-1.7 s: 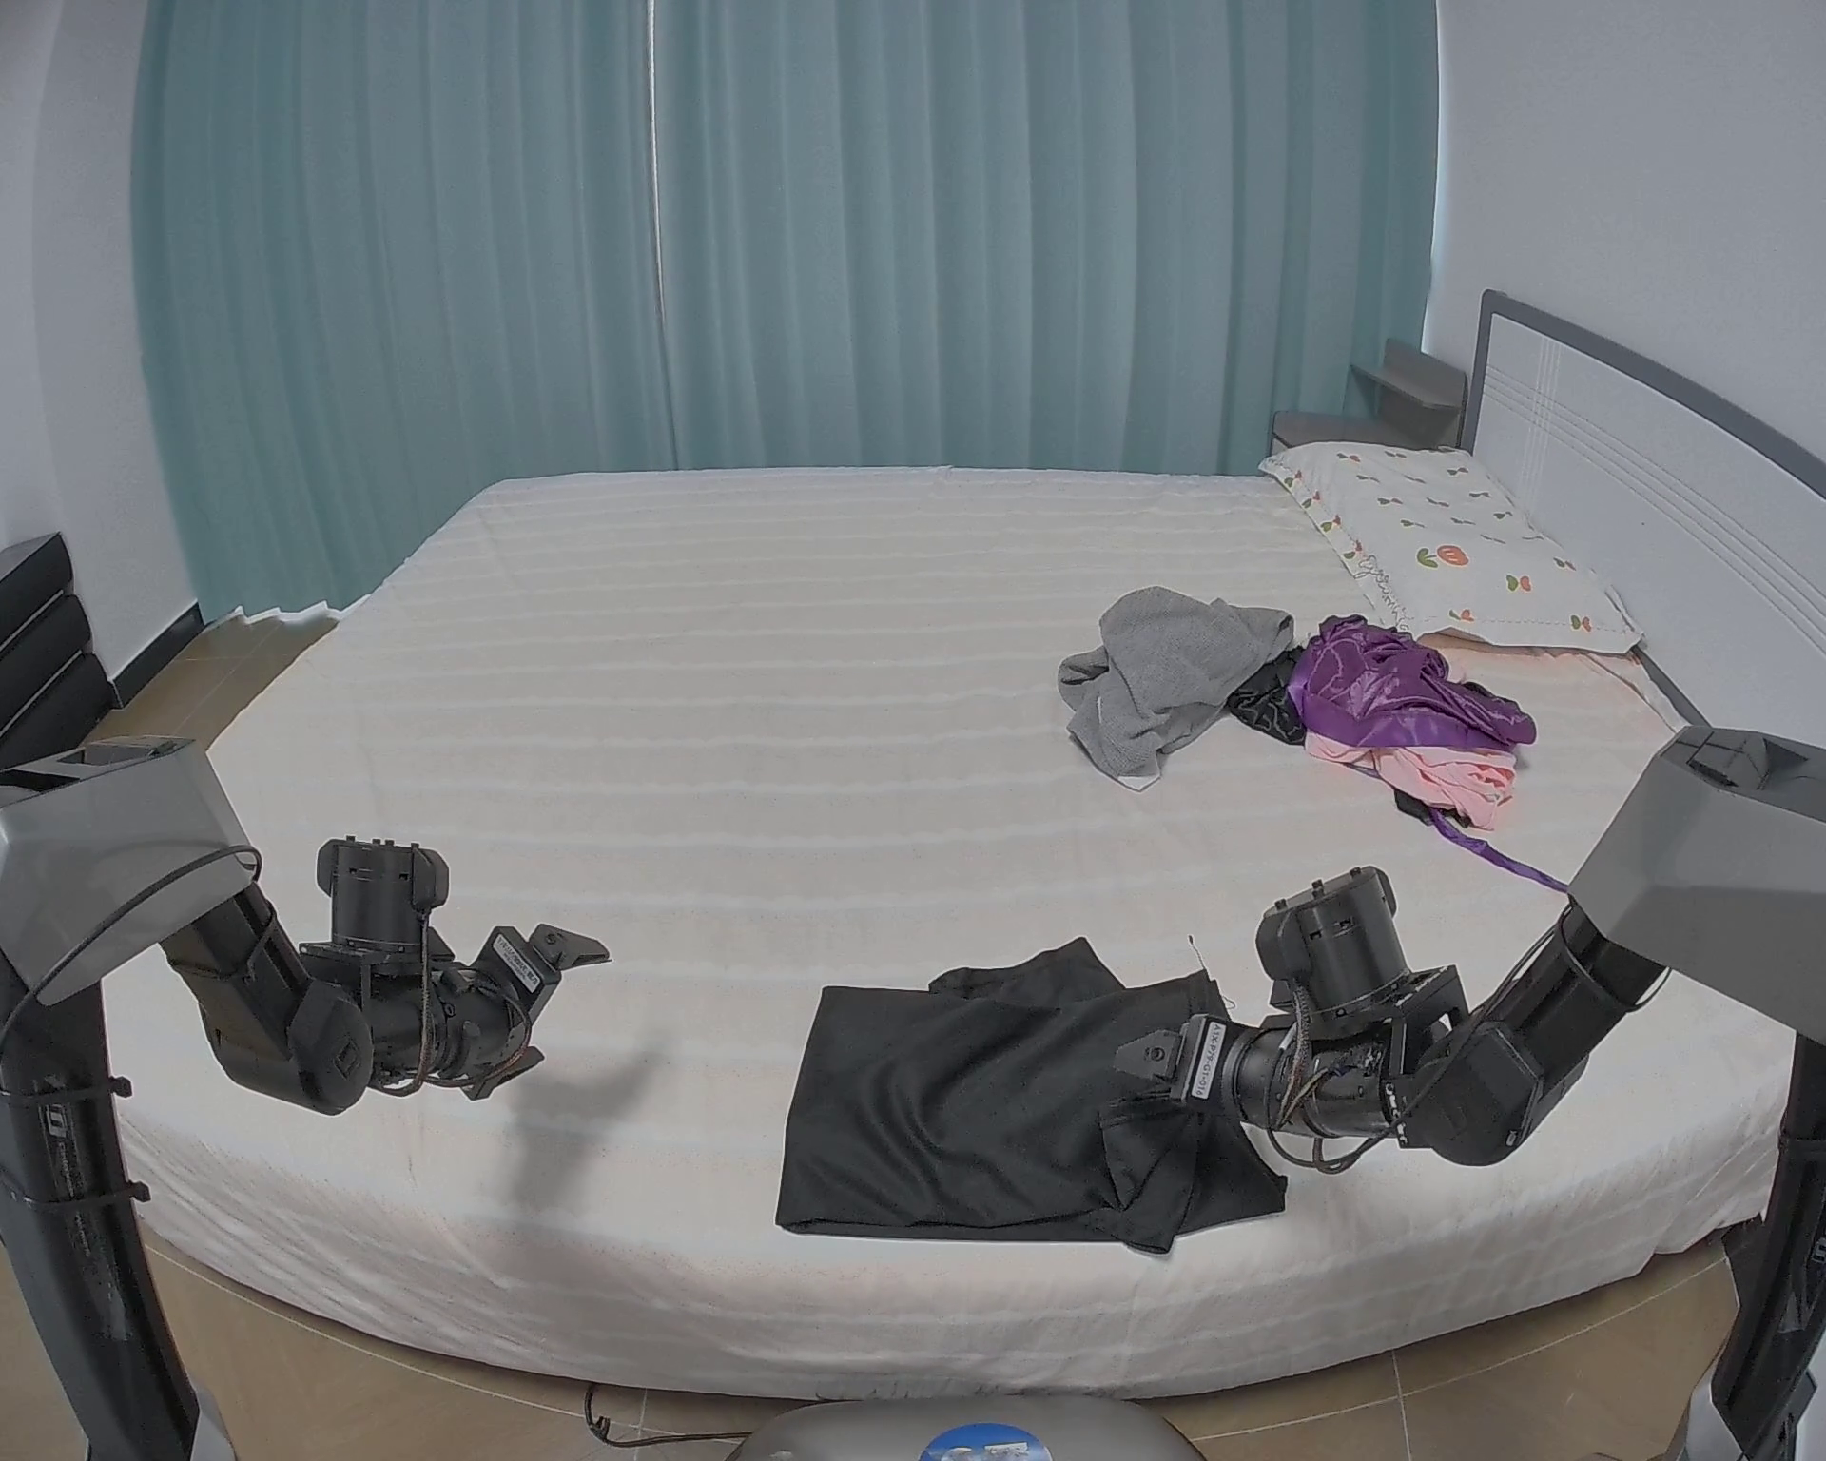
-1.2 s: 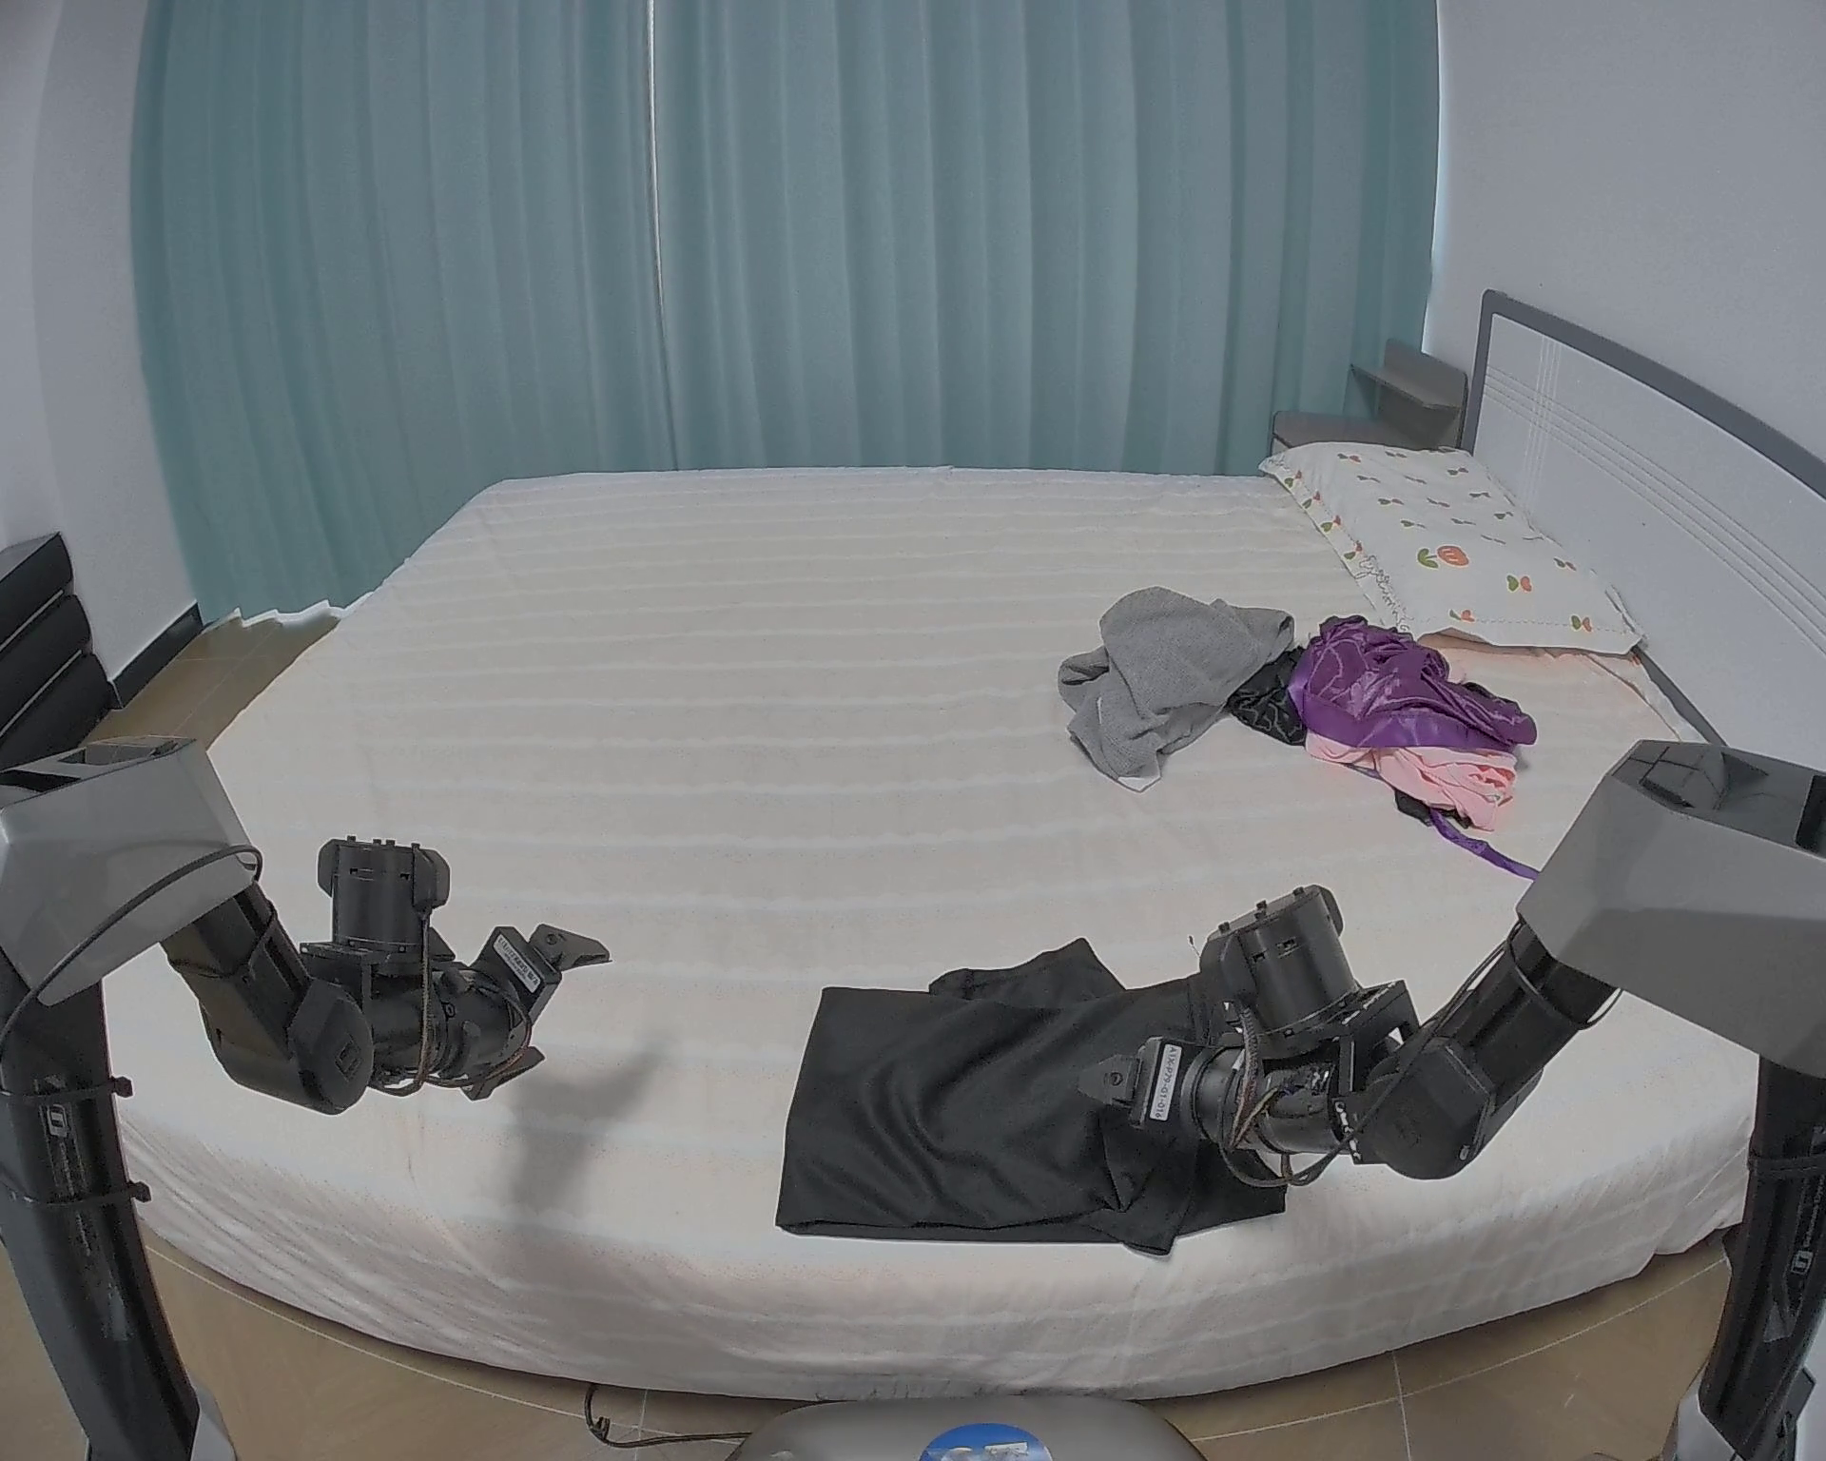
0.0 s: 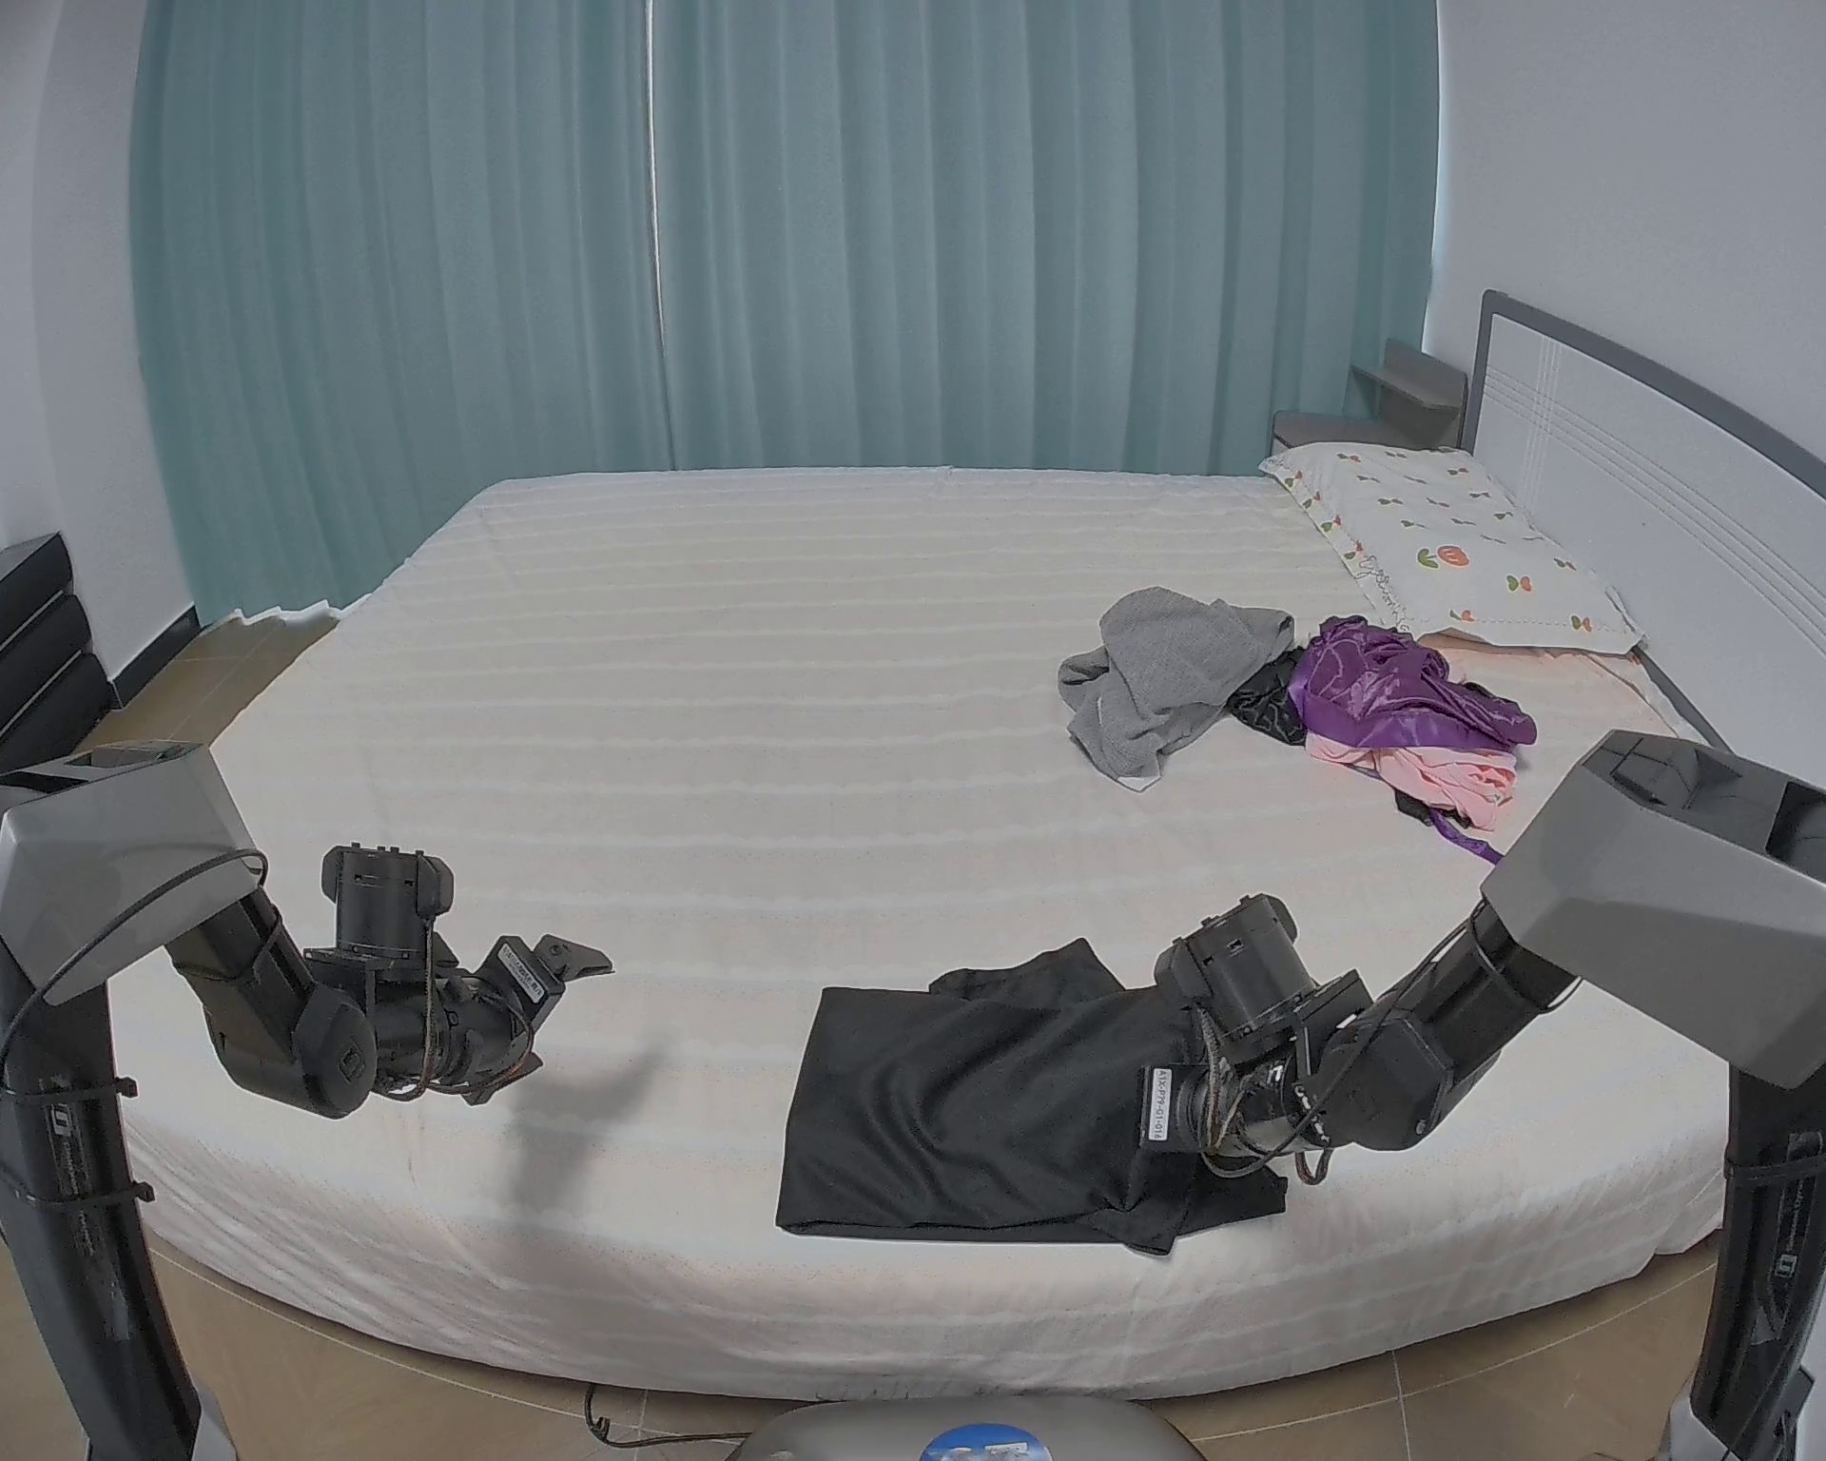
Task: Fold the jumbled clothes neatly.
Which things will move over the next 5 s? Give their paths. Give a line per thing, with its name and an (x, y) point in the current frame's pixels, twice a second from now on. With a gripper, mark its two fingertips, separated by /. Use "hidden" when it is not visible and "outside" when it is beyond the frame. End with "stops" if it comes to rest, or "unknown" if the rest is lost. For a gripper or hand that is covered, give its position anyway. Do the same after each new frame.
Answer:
robot's left gripper: (538, 1059)/(606, 968) (539, 1059)/(606, 968) (538, 1059)/(606, 968) (538, 1059)/(606, 968) (540, 1061)/(608, 971) (540, 1056)/(608, 966) (629, 1004)/(709, 921) (747, 1006)/(841, 938) (808, 1030)/(903, 970) (826, 994)/(832, 990) (805, 986)/(811, 982)
robot's right gripper: (1178, 1116)/(1185, 1116) (1244, 1138)/(1251, 1138) (1236, 1143)/(1340, 1152) (1197, 985)/(1302, 1029) (1149, 948)/(1232, 987) (1220, 965)/(1225, 967) (1245, 967)/(1249, 970) (1249, 967)/(1253, 970) (1243, 965)/(1248, 968) (1247, 969)/(1252, 972) (1233, 940)/(1238, 943)

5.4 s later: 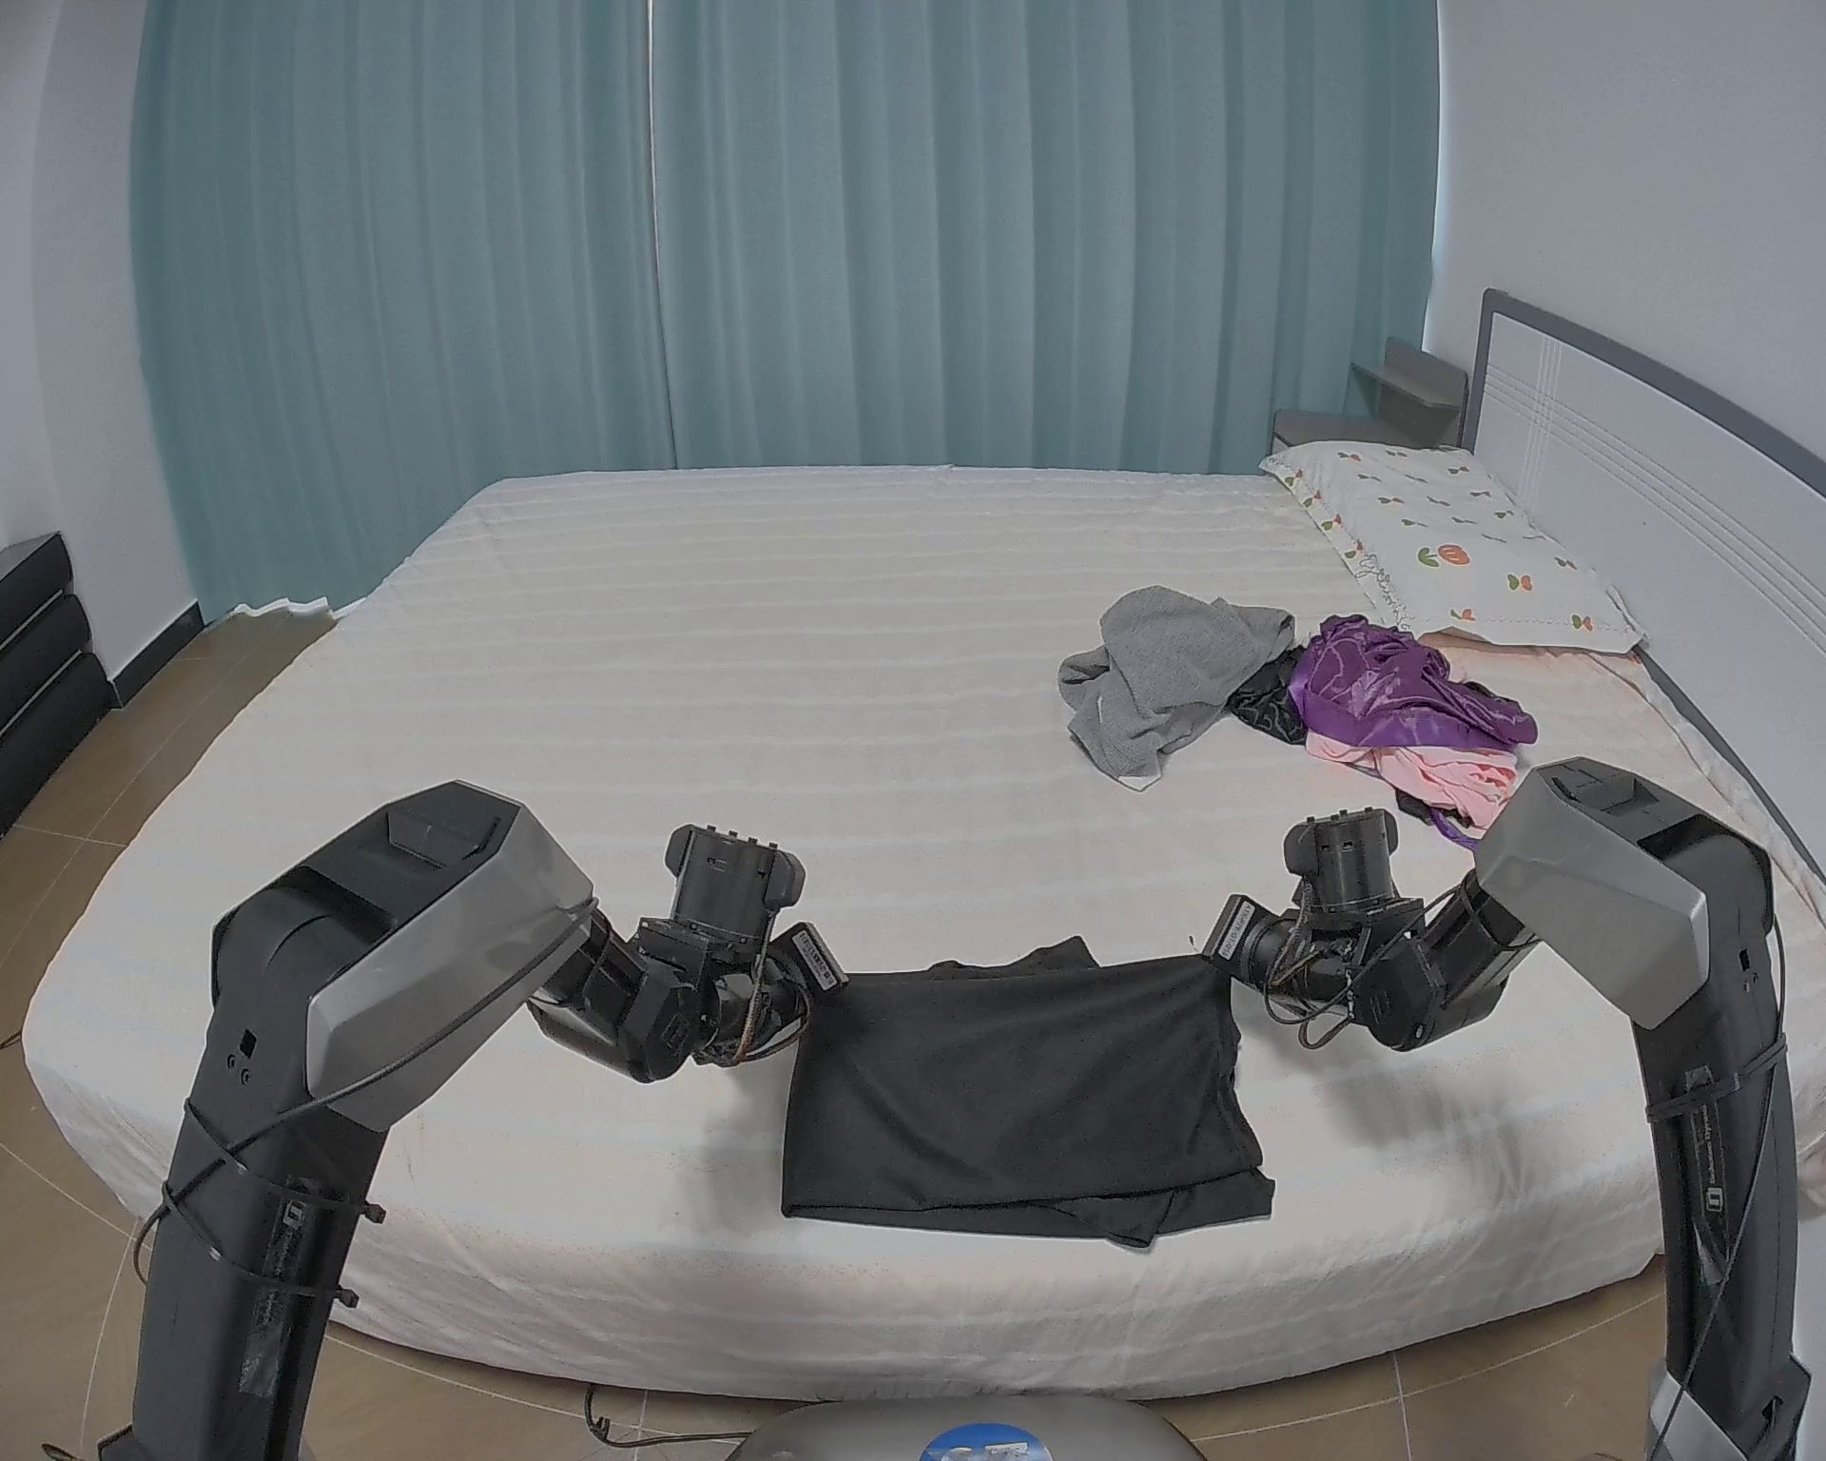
robot's left gripper: (789, 997)/(816, 979) (746, 1009)/(835, 933) (683, 975)/(762, 891) (678, 973)/(757, 888) (679, 972)/(758, 888) (680, 972)/(759, 888) (689, 983)/(770, 900) (693, 989)/(774, 907) (708, 991)/(793, 912) (783, 993)/(875, 918) (797, 996)/(891, 930)
robot's right gripper: (1218, 946)/(1230, 953) (1188, 966)/(1272, 1011) (1196, 1107)/(1283, 1112) (1243, 1140)/(1248, 1140) (1268, 1144)/(1273, 1143) (1214, 1111)/(1304, 1113) (1187, 950)/(1279, 987) (1206, 960)/(1211, 962) (1224, 949)/(1228, 952) stops

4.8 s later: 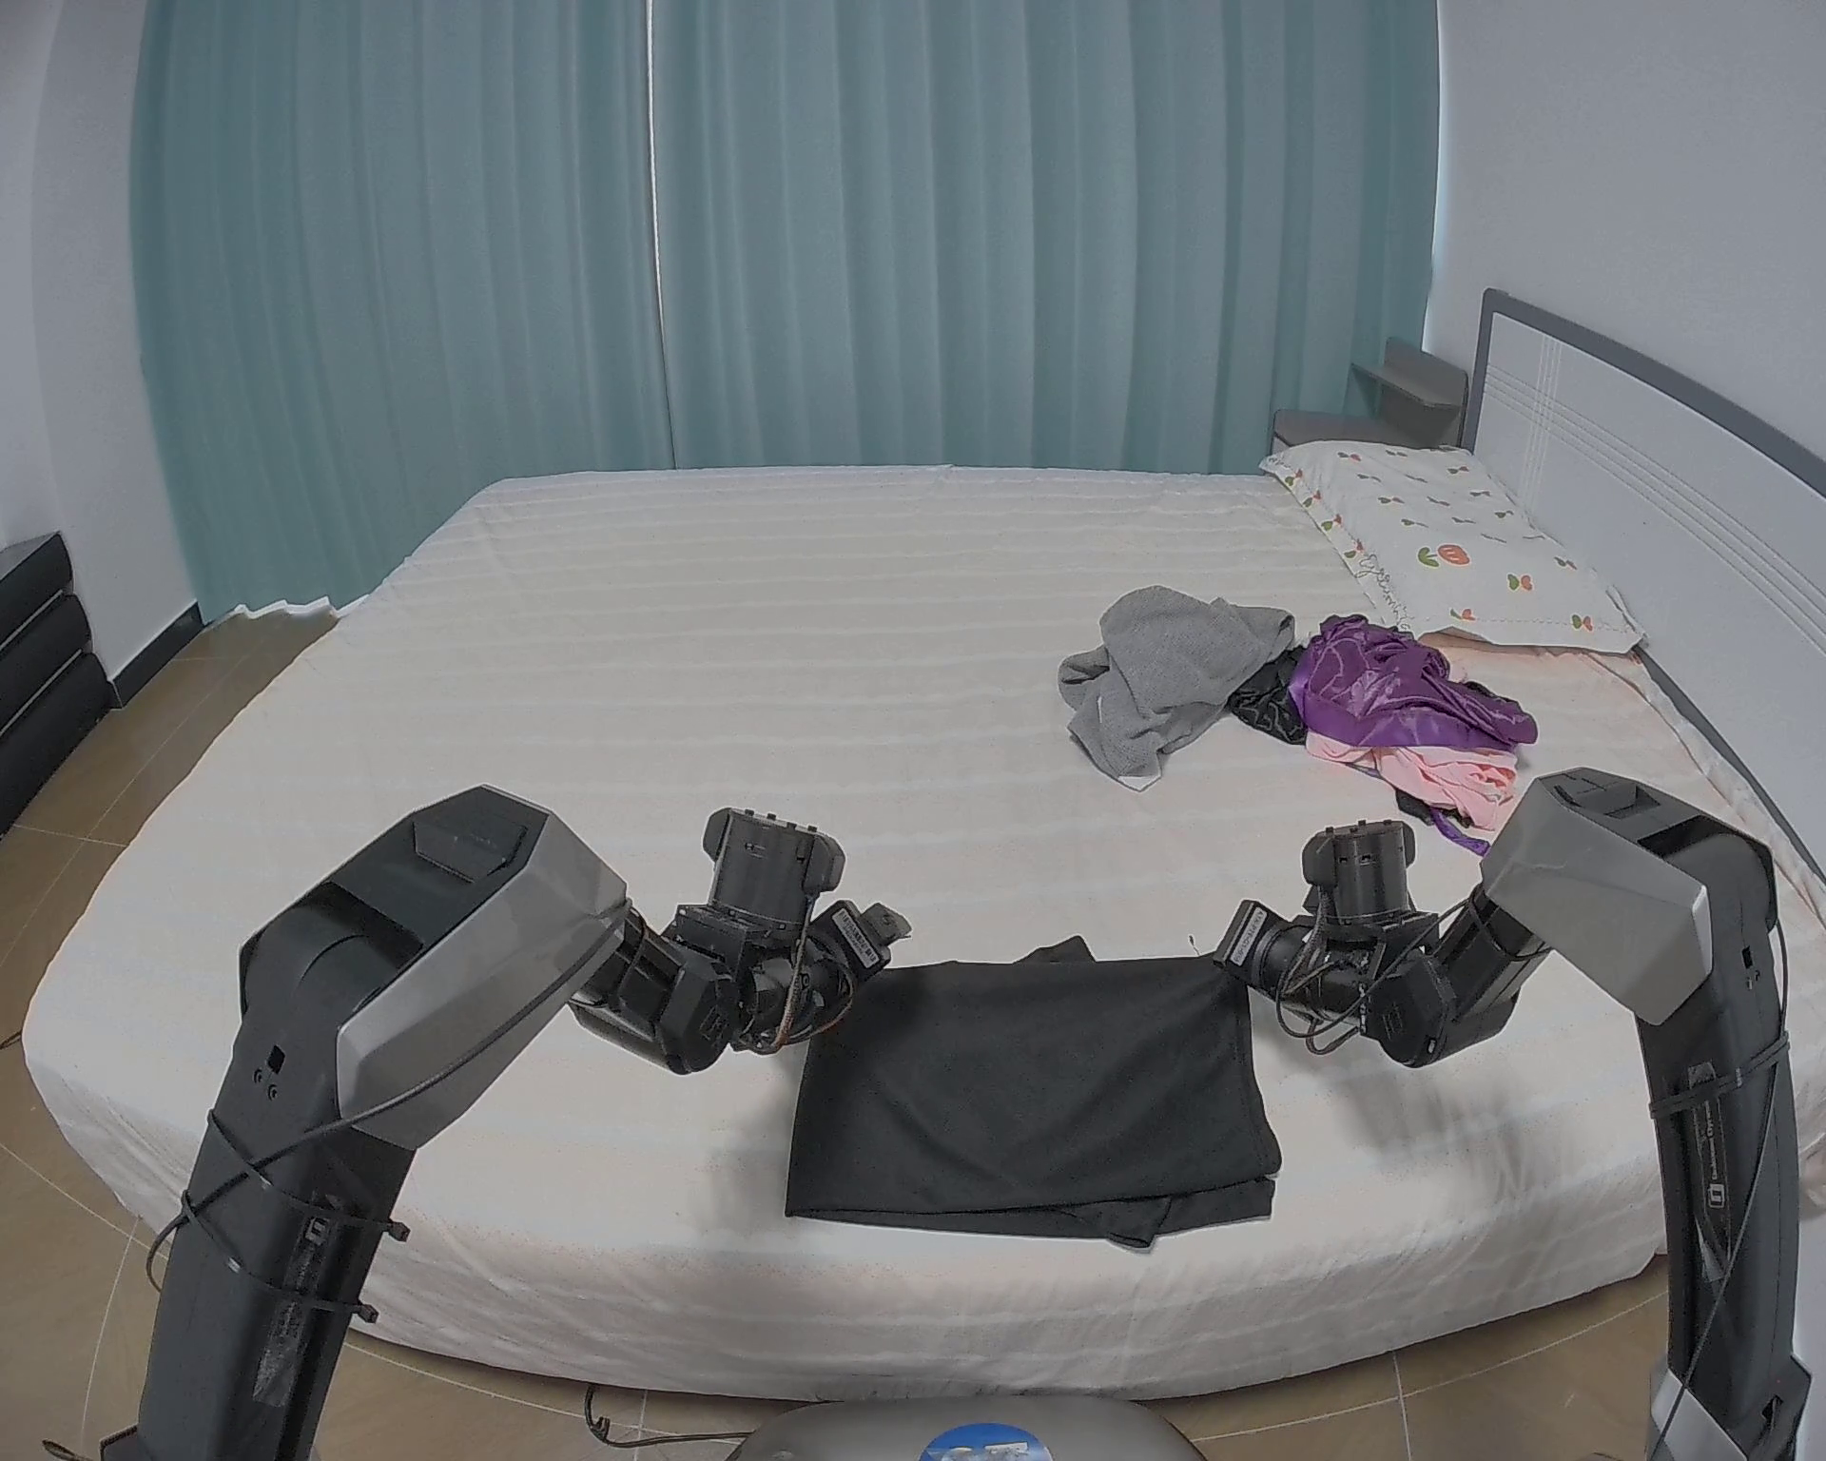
black T-shirt: (1033, 1093) (1033, 1093) (1031, 1095) (1030, 1096) (1030, 1096) (1028, 1096) (1007, 1097) (980, 1103) stops
robot's left gripper: (800, 999)/(893, 928) (835, 974)/(848, 965) (817, 968)/(823, 964) (773, 999)/(863, 932) (723, 992)/(809, 909) (702, 1027)/(790, 937) (721, 1043)/(811, 951) (704, 1052)/(803, 978) (725, 1078)/(832, 1035) (735, 1084)/(846, 1051) (794, 1074)/(803, 1072)
robot's right gripper: (1226, 951)/(1230, 954) (1224, 948)/(1228, 950) (1228, 952)/(1232, 955) (1189, 917)/(1266, 977) (1259, 943)/(1331, 1018) (1301, 968)/(1359, 1054) (1312, 990)/(1367, 1077) (1309, 1003)/(1364, 1088) stops

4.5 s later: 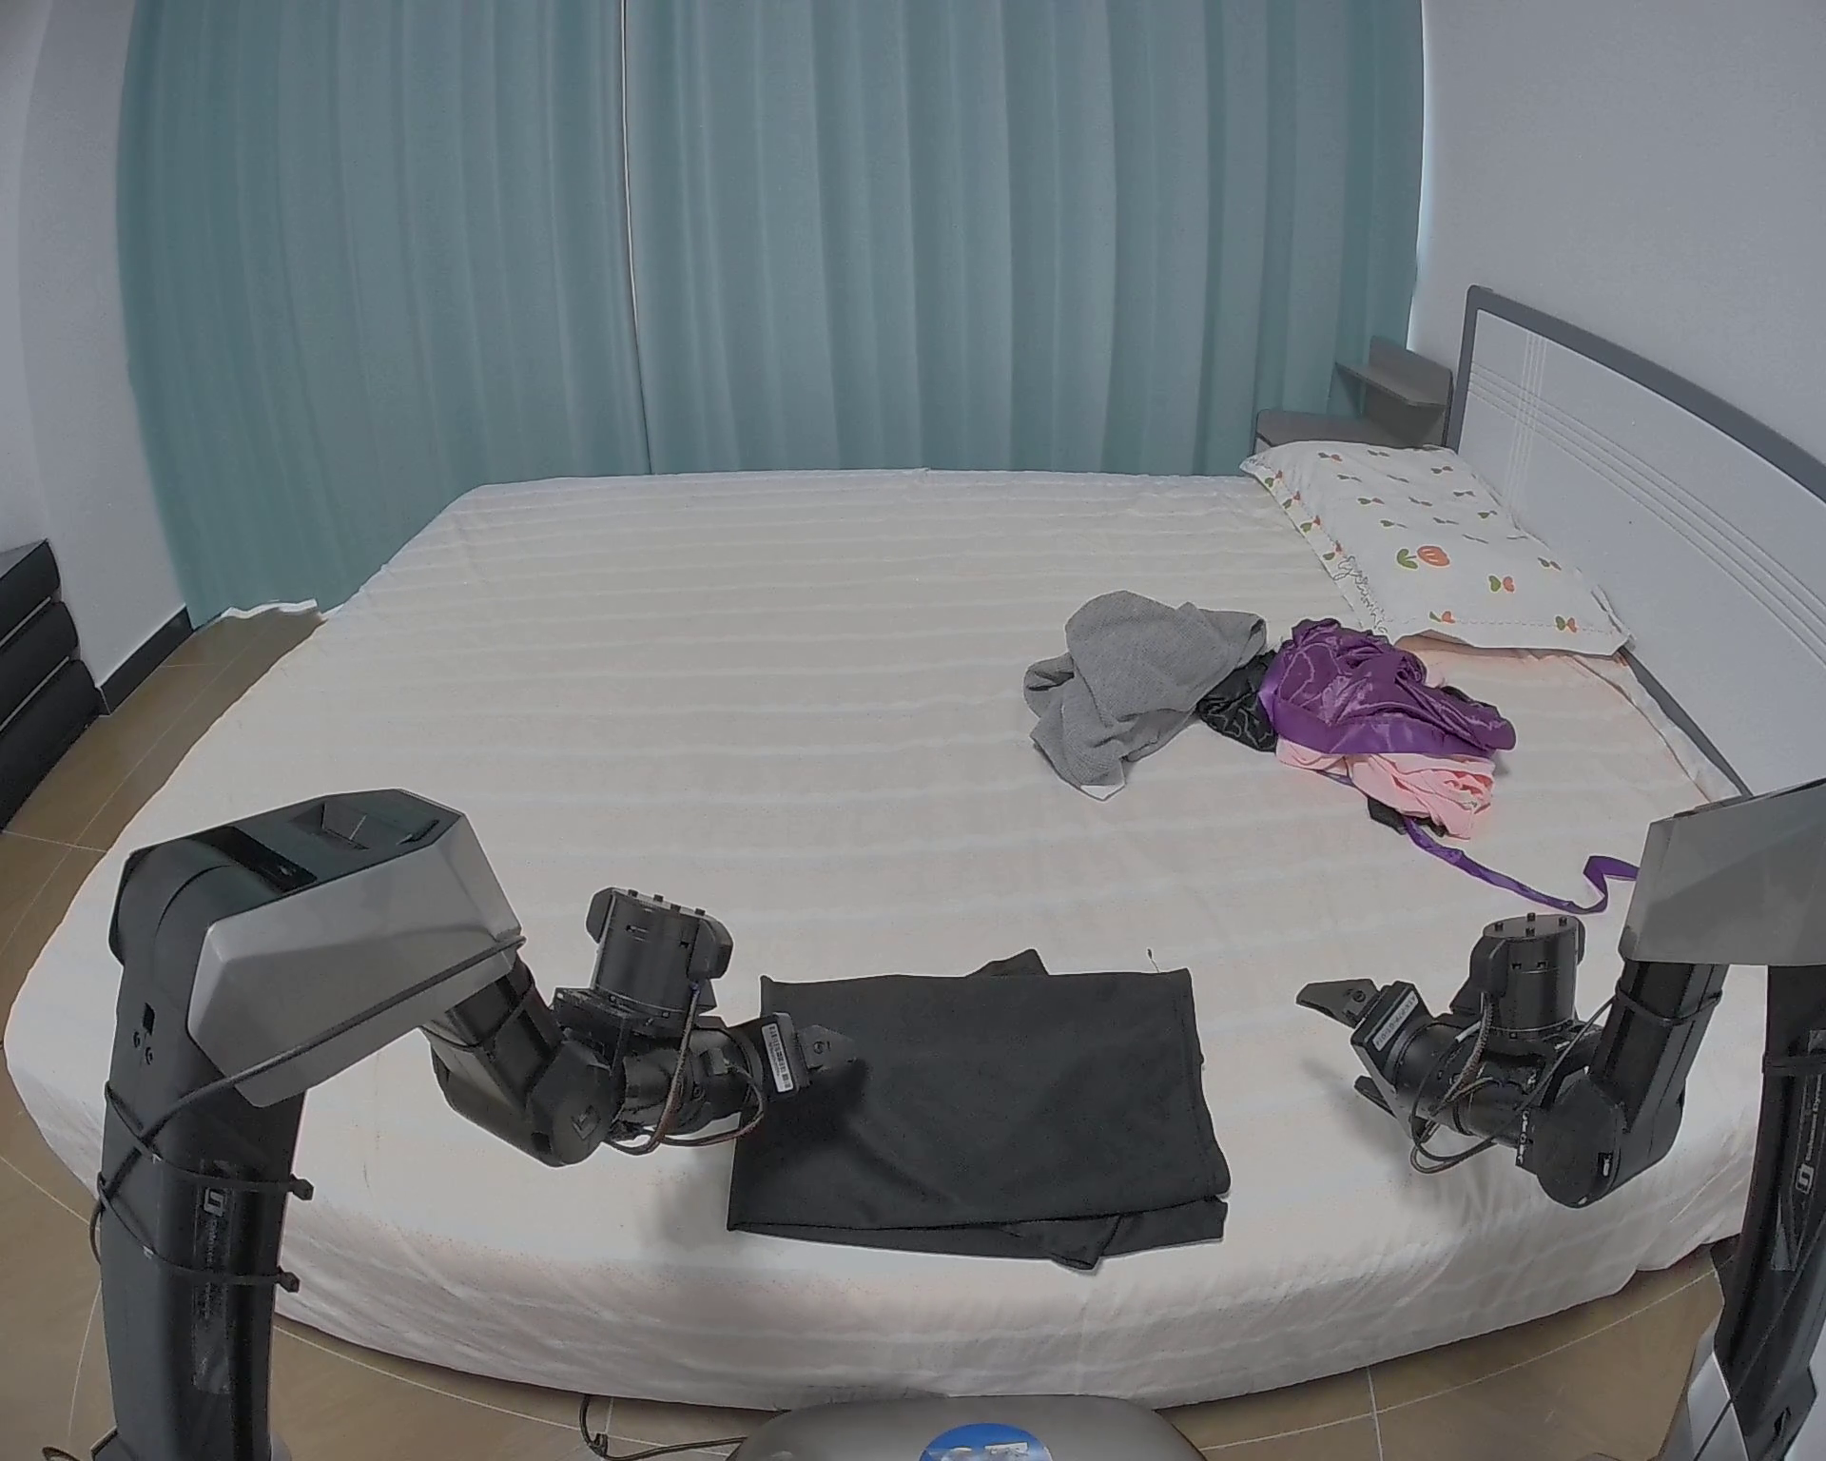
black T-shirt: (979, 1110) (975, 1109) (971, 1108) (961, 1108) (947, 1110) (933, 1112) (925, 1115) (921, 1117) (917, 1120) stops
robot's left gripper: (735, 1084)/(846, 1051) (794, 1074)/(803, 1072) (777, 1069)/(786, 1064) (764, 1052)/(772, 1047) (738, 1055)/(746, 1049) (710, 1072)/(718, 1066) (692, 1068)/(700, 1062) (691, 1067)/(698, 1061) (693, 1073)/(700, 1067) (672, 1090)/(709, 1062) (642, 1112)/(740, 1034)

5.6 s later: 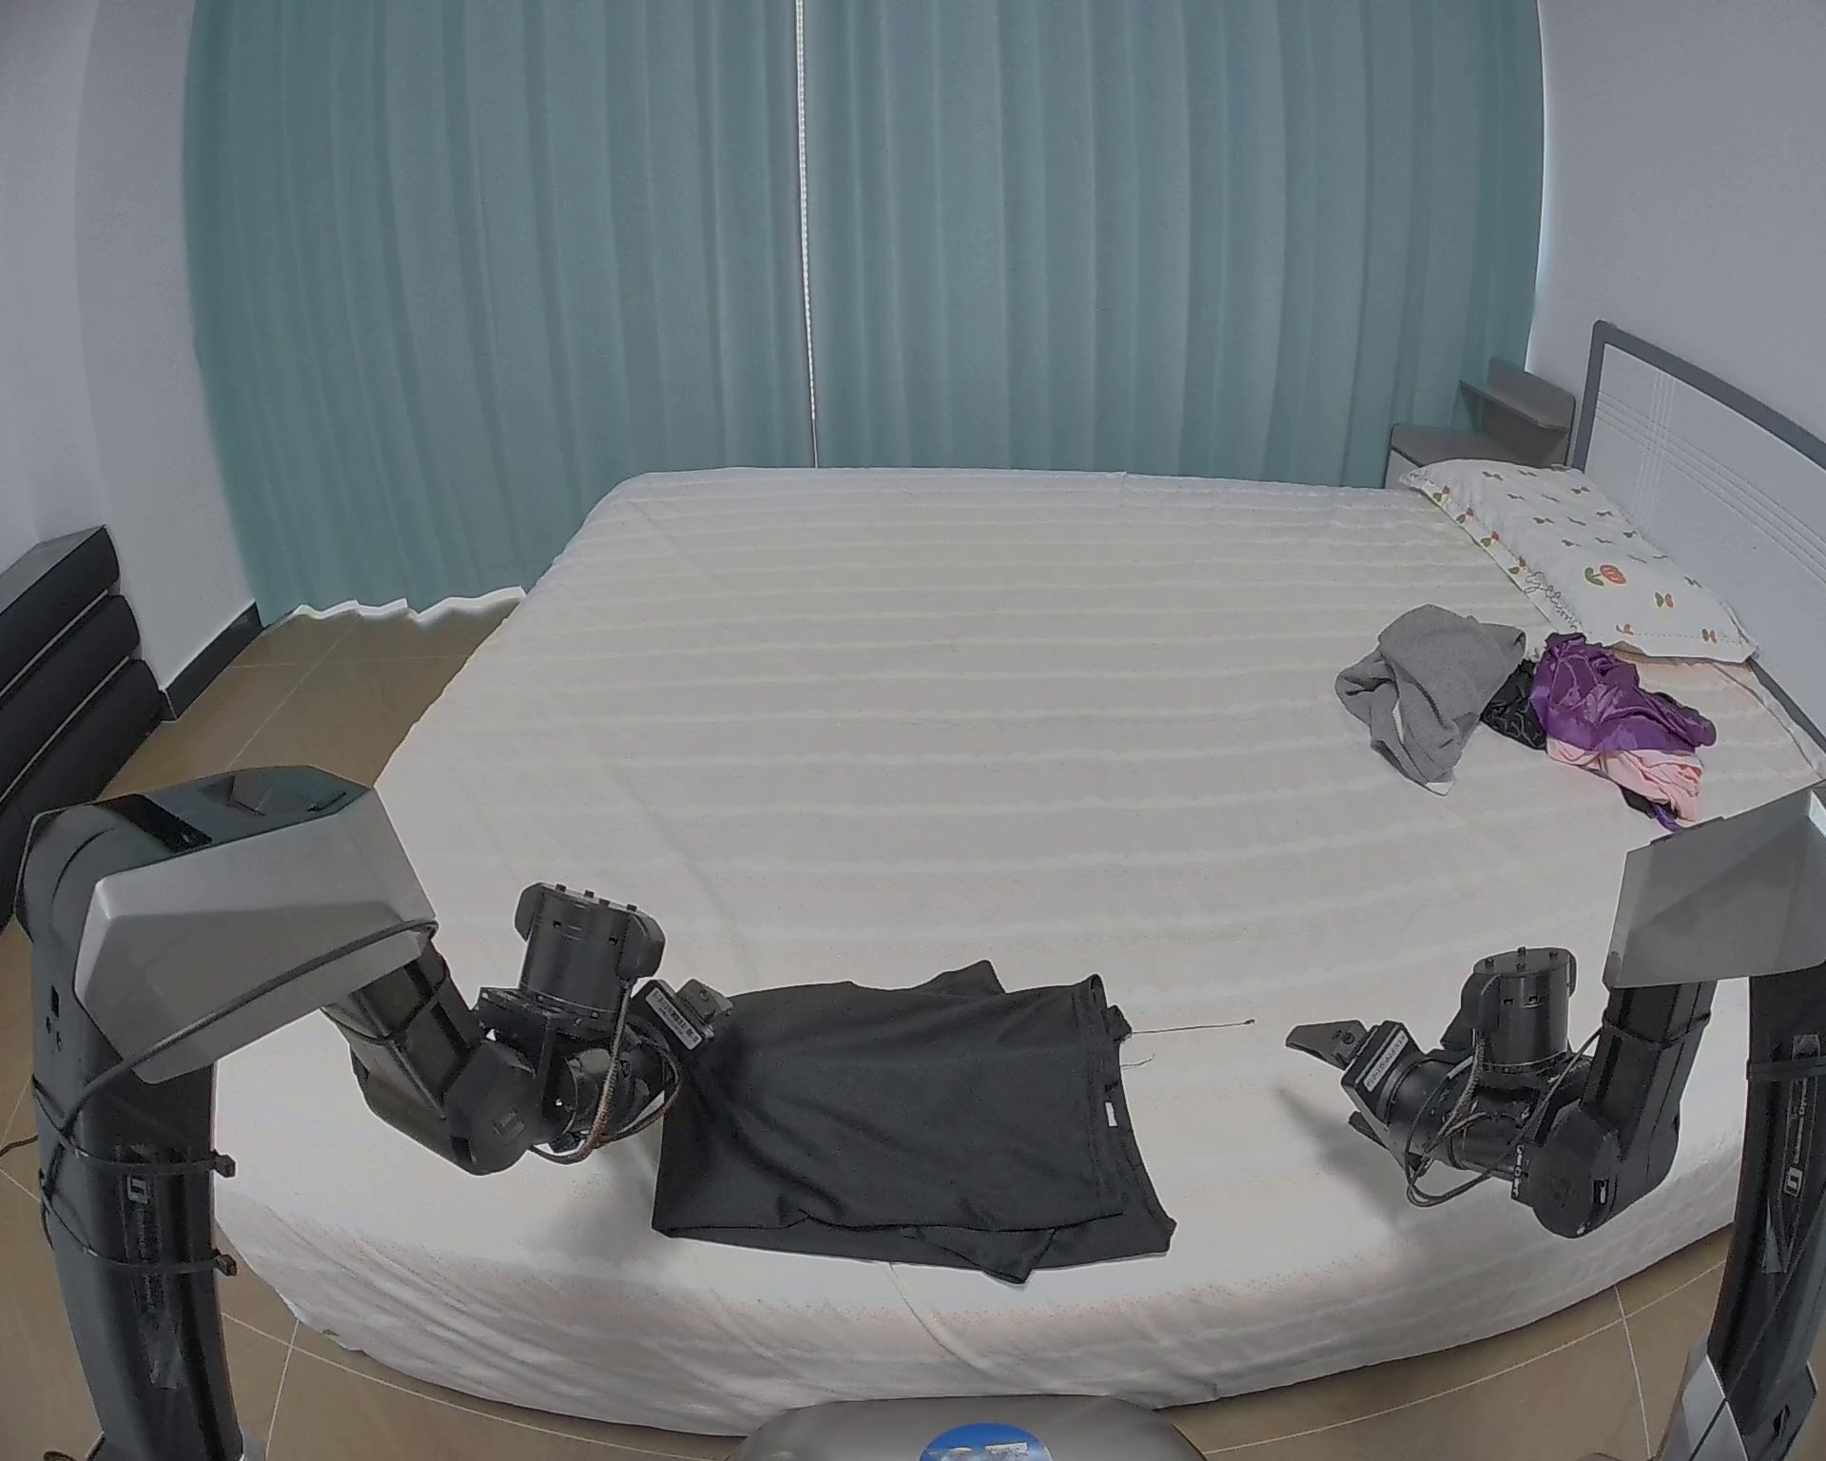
robot's left gripper: (628, 1094)/(717, 1007) (536, 1006)/(618, 901) (357, 887)/(453, 781) (109, 860)/(208, 783) outside/(6, 950) outside outside/(74, 1172) (51, 1195)/(178, 1255) (85, 1215)/(213, 1284) stops
robot's right gripper: (1295, 1039)/(1355, 1117) (1323, 976)/(1387, 1053) (1475, 893)/(1548, 960) (1684, 1026)/(1749, 1033) (1753, 1187)/outside (1785, 1174)/outside (1770, 1172)/outside (1728, 1216)/outside (1703, 1244)/(1798, 1171) stops

